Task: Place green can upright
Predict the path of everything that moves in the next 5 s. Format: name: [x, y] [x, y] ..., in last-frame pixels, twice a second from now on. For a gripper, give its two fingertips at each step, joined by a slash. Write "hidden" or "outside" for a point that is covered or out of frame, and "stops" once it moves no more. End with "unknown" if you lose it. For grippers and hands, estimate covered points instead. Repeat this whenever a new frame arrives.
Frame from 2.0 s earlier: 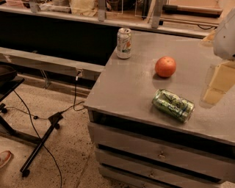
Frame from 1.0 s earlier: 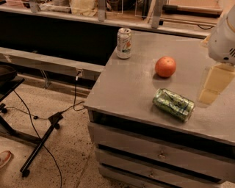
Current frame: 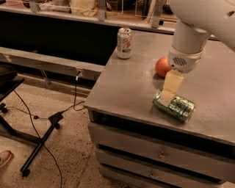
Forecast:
green soda can: [174, 105] [174, 105] [174, 105] [174, 105] [174, 105] [174, 105] [174, 105] [181, 102] [188, 99] [206, 93] [206, 89]
robot gripper: [164, 104]/[177, 59] [162, 104]/[178, 61] [159, 104]/[178, 62] [158, 106]/[178, 65] [156, 109]/[176, 70] [153, 115]/[172, 76] [153, 115]/[171, 77] [161, 109]/[175, 81] [169, 102]/[179, 85] [184, 94]/[193, 77] [183, 91]/[191, 73]

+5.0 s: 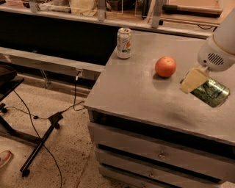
green soda can: [206, 89] [210, 83] [211, 77] [209, 70] [205, 75] [200, 86] [194, 97] [181, 91] [170, 86] [161, 83] [156, 86]
robot gripper: [183, 91]/[191, 73] [191, 85]/[192, 70] [194, 78]/[193, 63] [195, 70]/[194, 54] [192, 74]/[191, 57] [187, 84]/[187, 66] [183, 94]/[183, 76] [173, 88]/[177, 70] [163, 83]/[170, 64] [155, 81]/[164, 61] [148, 84]/[158, 65]

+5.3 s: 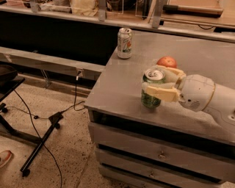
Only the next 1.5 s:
robot gripper: [143, 87]/[155, 68] [140, 88]/[152, 69] [144, 101]/[164, 66] [167, 107]/[193, 68]

